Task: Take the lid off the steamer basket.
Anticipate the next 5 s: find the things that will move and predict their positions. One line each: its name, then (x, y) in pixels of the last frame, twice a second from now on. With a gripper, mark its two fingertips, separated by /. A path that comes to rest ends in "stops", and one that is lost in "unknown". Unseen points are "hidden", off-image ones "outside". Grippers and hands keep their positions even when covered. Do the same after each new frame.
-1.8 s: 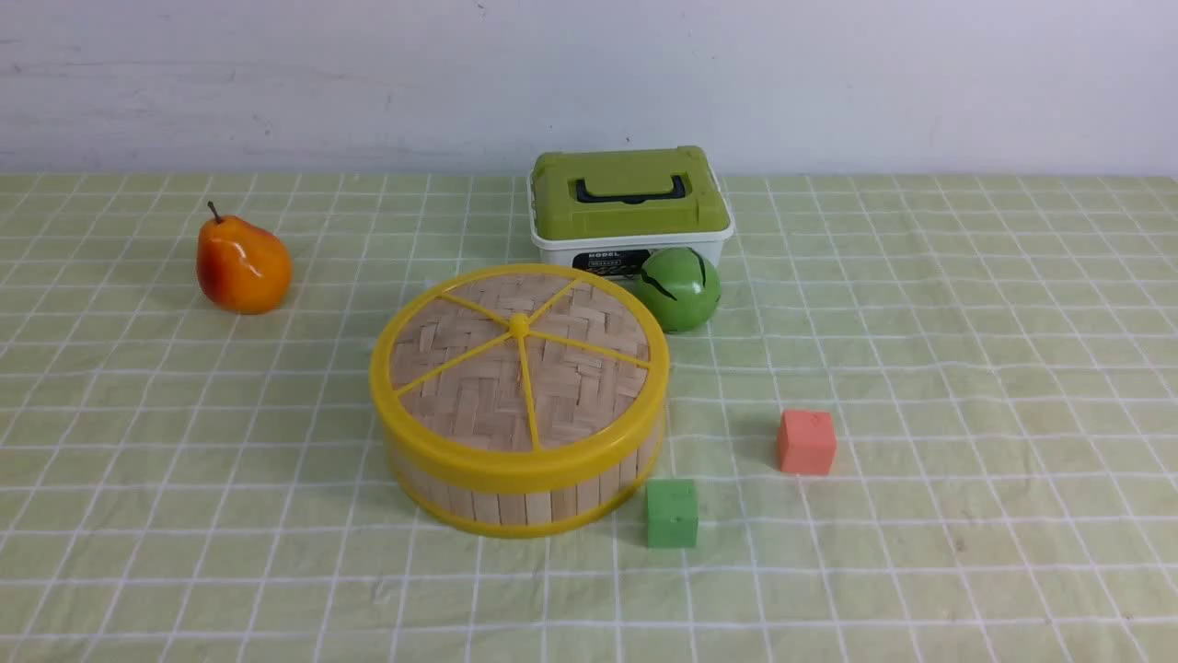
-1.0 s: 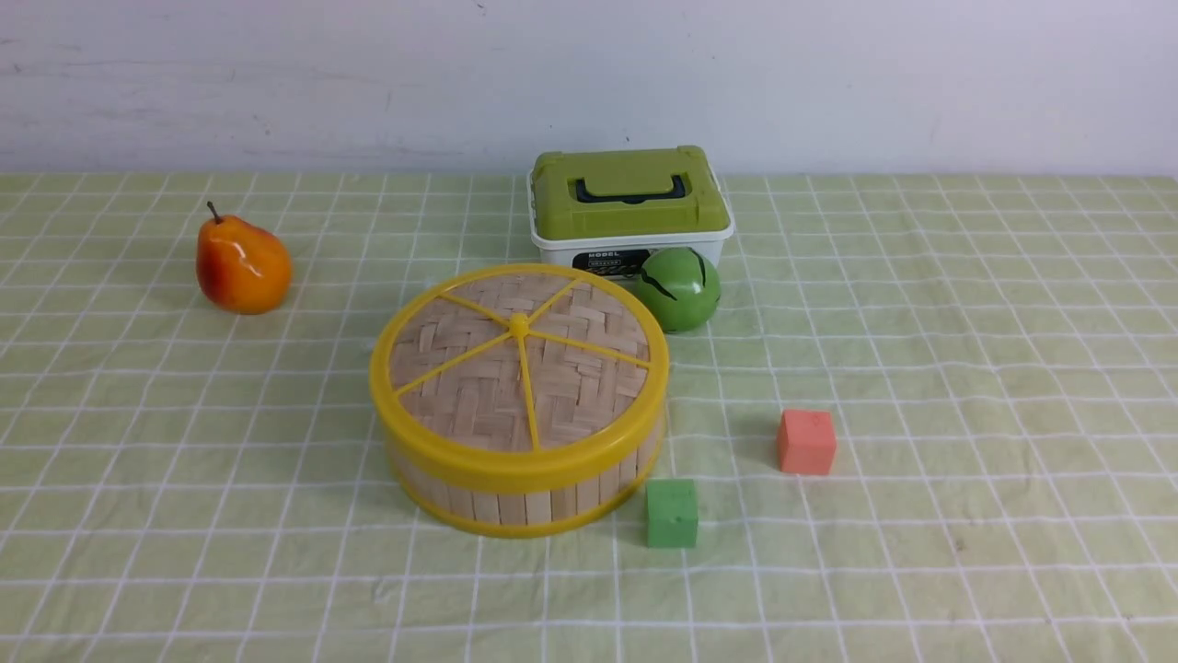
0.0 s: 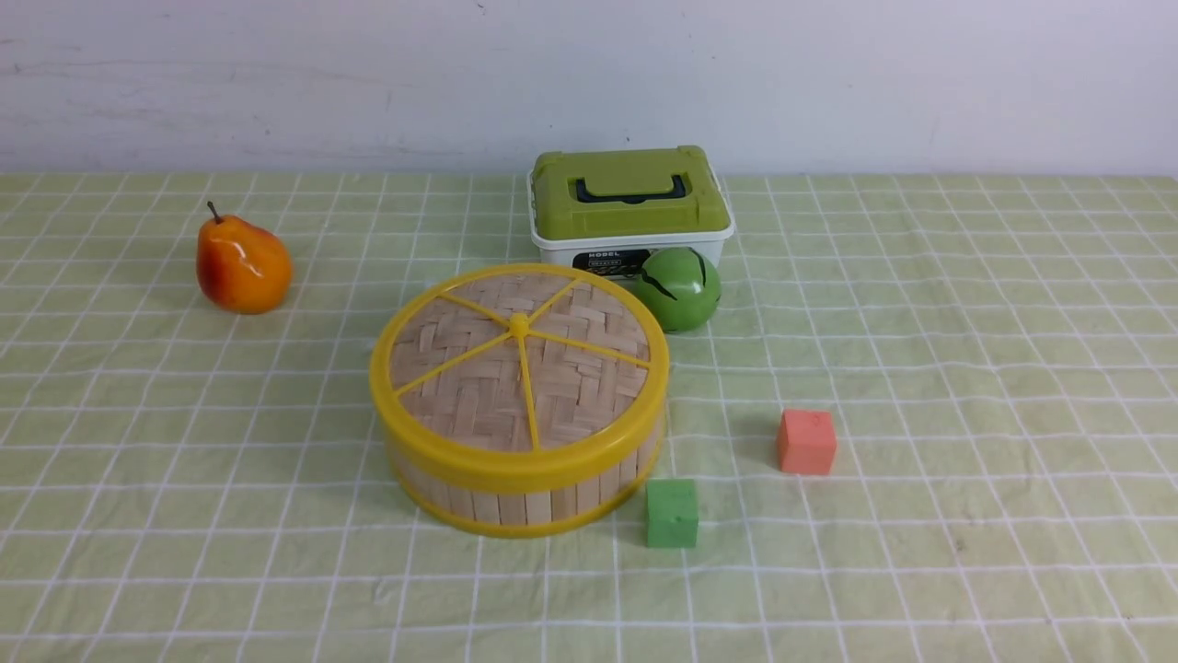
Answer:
yellow-rimmed woven steamer lid: (519, 372) (519, 372) (519, 372) (519, 372) (519, 372) (519, 372) (519, 372) (519, 372) (519, 372) (517, 363) (361, 382)
robot's left gripper: outside outside/(36, 658) outside outside outside (237, 248)/(237, 248) (466, 232)/(466, 232) (510, 288)/(550, 301) (509, 320)/(540, 331) (512, 313)/(528, 318) (414, 90)/(434, 96)

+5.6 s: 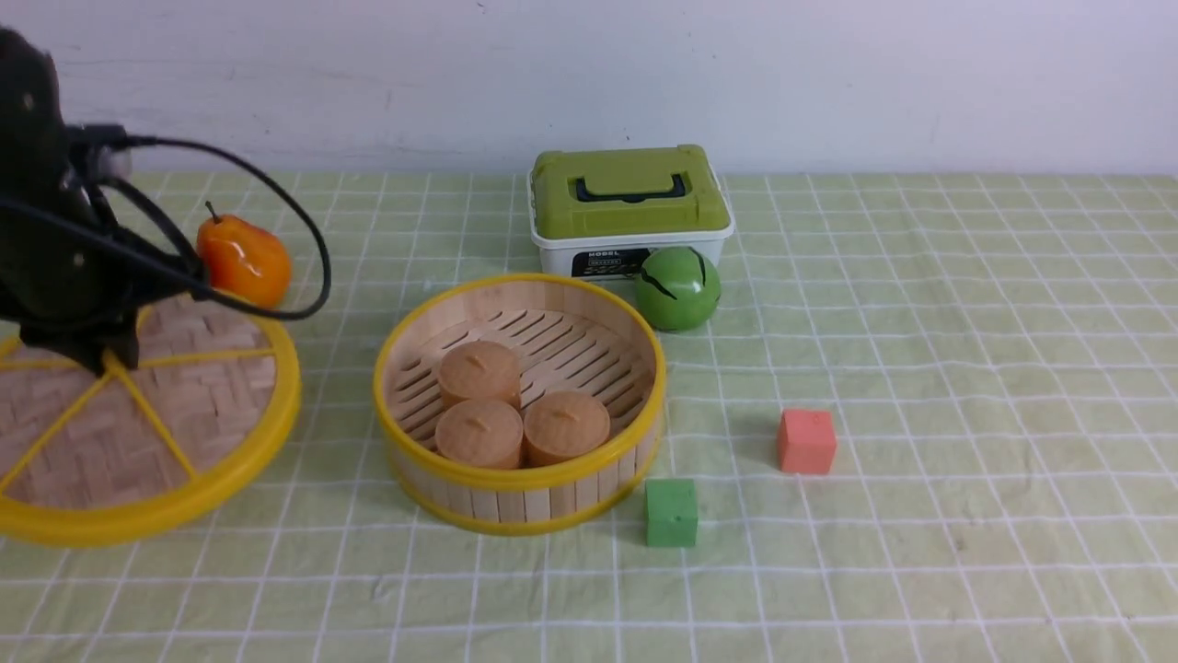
yellow-rimmed woven steamer lid: (129, 418) (181, 443) (191, 448) stops
robot's left gripper: (108, 359)/(129, 357) (175, 405)/(210, 399) (26, 108)/(62, 99) outside outside outside outside outside stops

